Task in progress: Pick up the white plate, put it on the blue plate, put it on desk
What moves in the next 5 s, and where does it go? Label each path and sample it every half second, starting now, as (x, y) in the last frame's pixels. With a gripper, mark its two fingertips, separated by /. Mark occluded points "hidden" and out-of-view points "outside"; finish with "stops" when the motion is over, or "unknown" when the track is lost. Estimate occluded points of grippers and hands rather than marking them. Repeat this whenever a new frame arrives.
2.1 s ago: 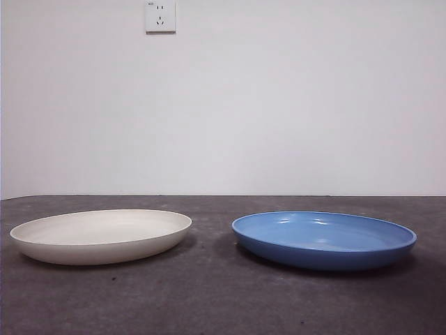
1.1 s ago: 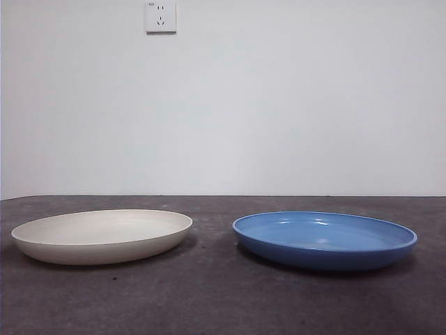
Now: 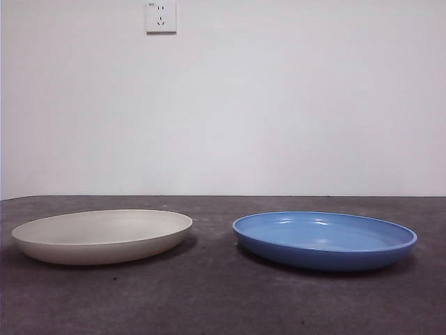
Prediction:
left gripper: outside outside outside (27, 86)/(0, 123) (72, 123)/(0, 161) (73, 169)/(2, 207) (73, 200)/(8, 235) (61, 217)/(14, 242) (39, 233)/(12, 244) (43, 241)/(19, 245) (41, 234)/(24, 230)

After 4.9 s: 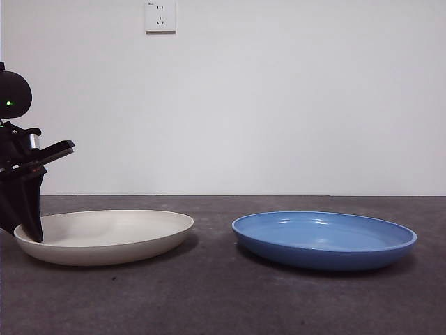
white plate: (104, 237) (111, 219) (163, 164) (235, 159) (296, 163) (324, 200) (326, 222) (329, 222) (320, 222) (309, 224) (308, 229)
blue plate: (324, 241) (324, 241) (324, 241) (324, 241) (324, 241) (324, 241) (324, 241) (325, 241) (321, 236) (313, 240) (311, 243)
left gripper: (40, 242)/(22, 239) (45, 212)/(27, 209) (94, 160)/(74, 157) (156, 154)/(144, 161) (214, 156)/(213, 172) (242, 188)/(239, 204) (244, 210)/(240, 223) (247, 210)/(244, 223) (262, 208)/(238, 228) (275, 185)/(224, 214) (282, 158)/(219, 196)

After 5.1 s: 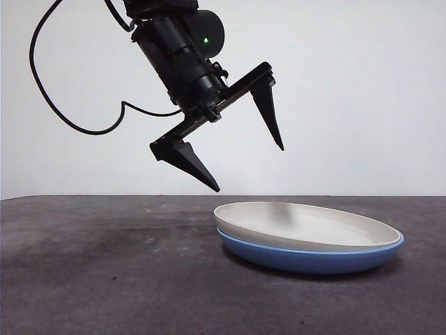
white plate: (308, 231) (308, 231) (308, 231) (308, 231) (308, 231) (308, 231) (308, 231) (308, 231) (307, 231) (301, 231) (300, 224)
left gripper: (283, 150)/(219, 191) (254, 93)/(190, 128) (214, 4)/(153, 33) outside outside outside outside outside outside outside outside
right gripper: outside outside outside outside outside outside (365, 127)/(434, 157) (350, 195)/(414, 220) (353, 229)/(399, 245) (373, 242)/(393, 247) (376, 230)/(392, 225)

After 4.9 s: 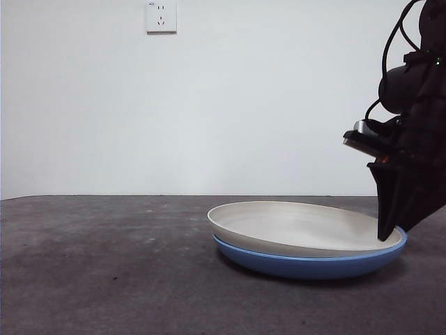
white plate: (305, 232) (276, 200) (229, 216) (229, 238) (231, 241) stops
blue plate: (310, 246) (281, 212) (236, 233) (236, 252) stops
right gripper: (382, 241)/(397, 237) (350, 198)/(366, 193) (311, 212)/(327, 207) (310, 237)/(326, 230) (291, 214)/(344, 232) (332, 38)/(397, 64) outside outside outside outside outside

